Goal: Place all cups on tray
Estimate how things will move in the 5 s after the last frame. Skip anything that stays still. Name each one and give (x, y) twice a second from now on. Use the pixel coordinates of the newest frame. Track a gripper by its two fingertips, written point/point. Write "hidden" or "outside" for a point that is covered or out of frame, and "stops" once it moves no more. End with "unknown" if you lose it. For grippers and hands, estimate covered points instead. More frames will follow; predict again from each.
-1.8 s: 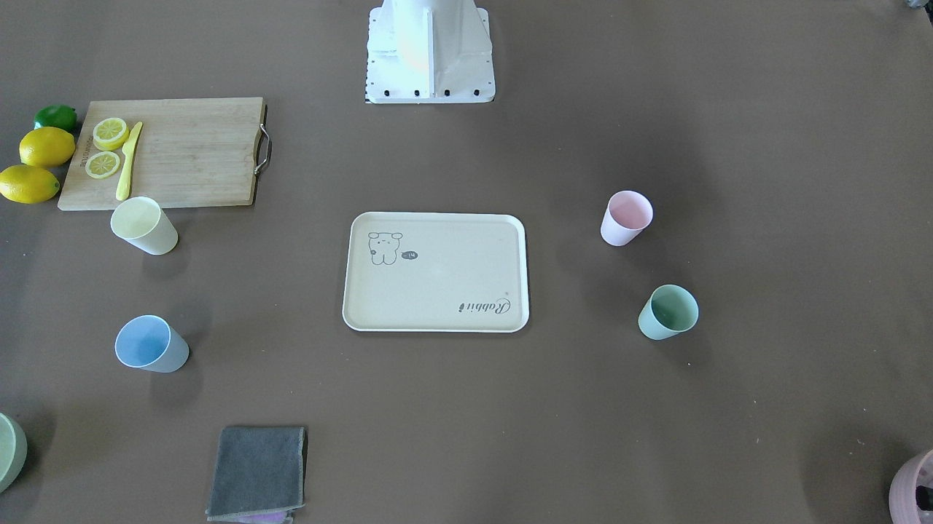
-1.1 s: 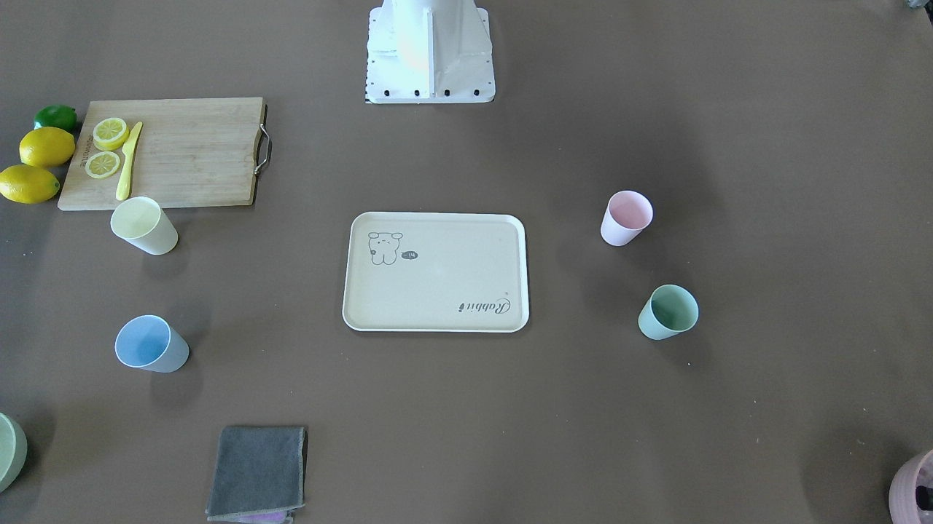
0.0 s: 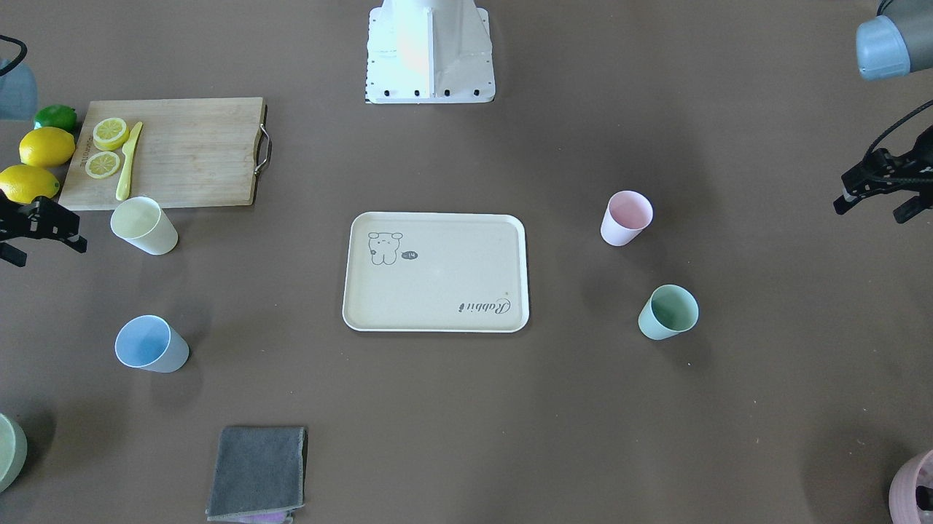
cream cup: (144, 226) (144, 226) (144, 226) (144, 226) (160, 225) (205, 225) (251, 225) (296, 223) (341, 216) (385, 210) (394, 214)
pink cup: (627, 217) (627, 217) (627, 217) (627, 217) (627, 217) (627, 217) (627, 217) (627, 217) (626, 217) (626, 217) (604, 216)
robot's left gripper: (894, 219)/(839, 210) (861, 213)/(806, 206) (858, 212)/(803, 205) (858, 209)/(803, 202) (857, 209)/(802, 202) (822, 214)/(772, 211) (747, 213)/(699, 214) (688, 210)/(644, 211) (665, 208)/(626, 209) (651, 212)/(639, 213) (634, 209)/(632, 209)
robot's right gripper: (83, 248)/(25, 262) (127, 232)/(78, 247) (142, 227)/(96, 242) (137, 224)/(94, 238) (143, 231)/(124, 237) (148, 235)/(147, 236) (197, 241)/(195, 242) (294, 227)/(292, 228) (351, 209)/(350, 210) (378, 210)/(377, 211) (378, 215)/(376, 215)

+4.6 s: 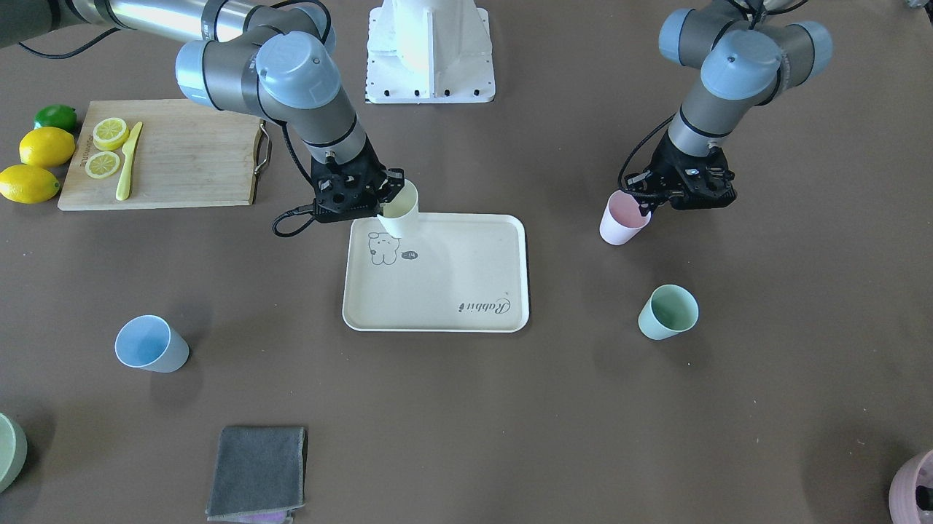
cream cup: (398, 208) (393, 217) (387, 226) (382, 234) stops
pink cup: (625, 217) (594, 215) (561, 217) (525, 226) (495, 229) (490, 229) stops
blue cup: (152, 344) (152, 344) (152, 344) (152, 344) (152, 344) (152, 344) (152, 344) (152, 344) (170, 338) (217, 324) (264, 311)
robot's left gripper: (645, 213)/(643, 213) (624, 207)/(623, 207) (584, 213)/(583, 213) (546, 220)/(544, 220) (517, 221)/(516, 221) (507, 223)/(505, 223) (504, 223)/(503, 224) (516, 221)/(488, 225) (558, 236)/(507, 242) (638, 260)/(582, 264) (715, 278)/(655, 277)
robot's right gripper: (379, 212)/(378, 213) (377, 217)/(375, 217) (368, 230)/(367, 230) (364, 237)/(359, 238) (356, 249)/(309, 253) (268, 299)/(207, 306) (178, 351)/(111, 360) (134, 360)/(66, 370) (146, 346)/(86, 355) (155, 344)/(130, 348) (230, 316)/(229, 317)

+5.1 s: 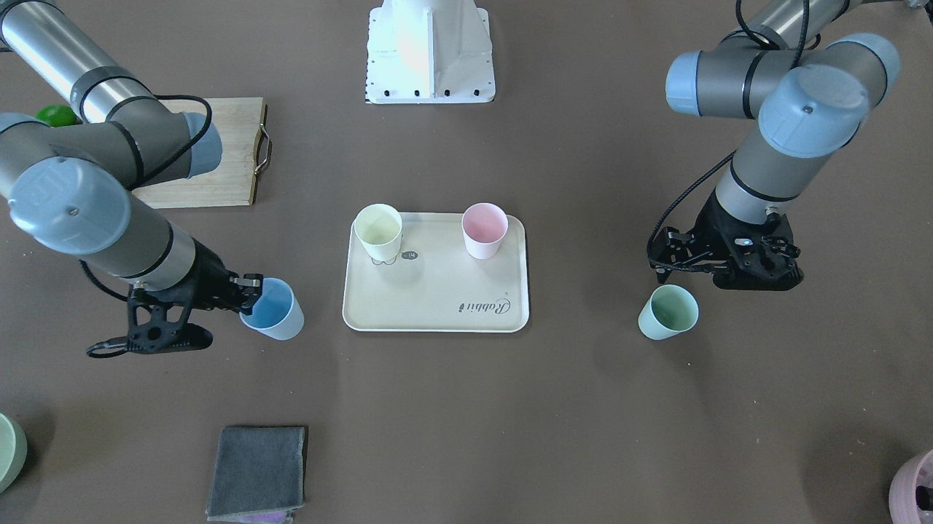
blue cup: (271, 309) (314, 290) (357, 272) (391, 259) (383, 269) (375, 279) (373, 281) stops
green cup: (668, 311) (668, 311) (668, 311) (667, 311) (661, 305) (655, 300) (597, 290) (536, 279) (496, 273) (489, 277) (483, 279)
robot's left gripper: (721, 280)/(661, 278) (743, 313)/(685, 309) (735, 319)/(683, 315) (717, 312)/(674, 309) (700, 312)/(681, 310) (677, 303)/(676, 302) (624, 286)/(622, 286) (547, 272)/(545, 272) (508, 272)/(507, 273) (510, 277)/(492, 278) (579, 272)/(524, 271)
robot's right gripper: (247, 310)/(245, 310) (338, 273)/(337, 273) (371, 255)/(369, 255) (371, 256)/(369, 256) (363, 265)/(361, 265) (354, 274)/(353, 274) (356, 280)/(341, 280) (339, 288)/(288, 289) (276, 294)/(217, 298) (252, 297)/(192, 302) (209, 307)/(147, 312)

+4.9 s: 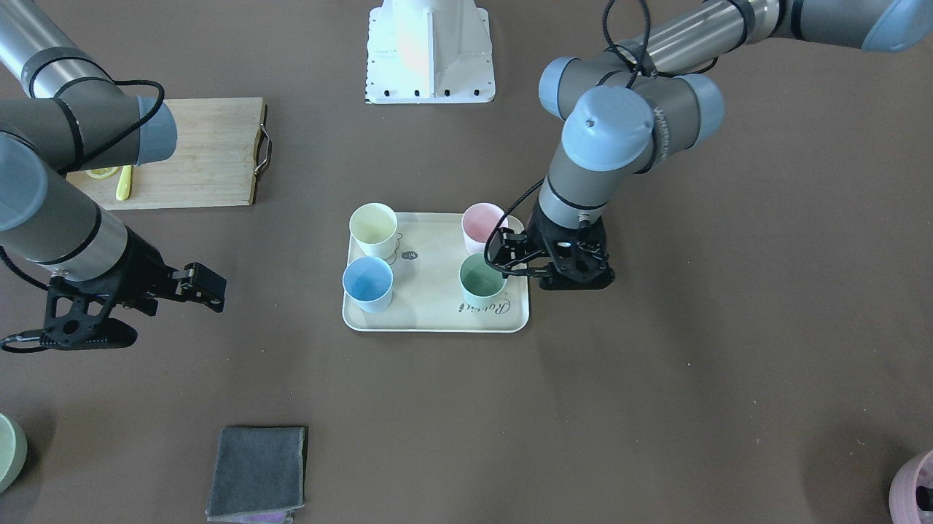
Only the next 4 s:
robot's left gripper: (559, 273)/(506, 273) (763, 270)/(698, 264) outside/(882, 233) outside/(899, 200) outside/(892, 195) outside/(893, 191) outside/(897, 191) outside/(925, 192) outside
robot's right gripper: (222, 305)/(161, 309) (93, 311)/(27, 320) outside outside outside outside stops

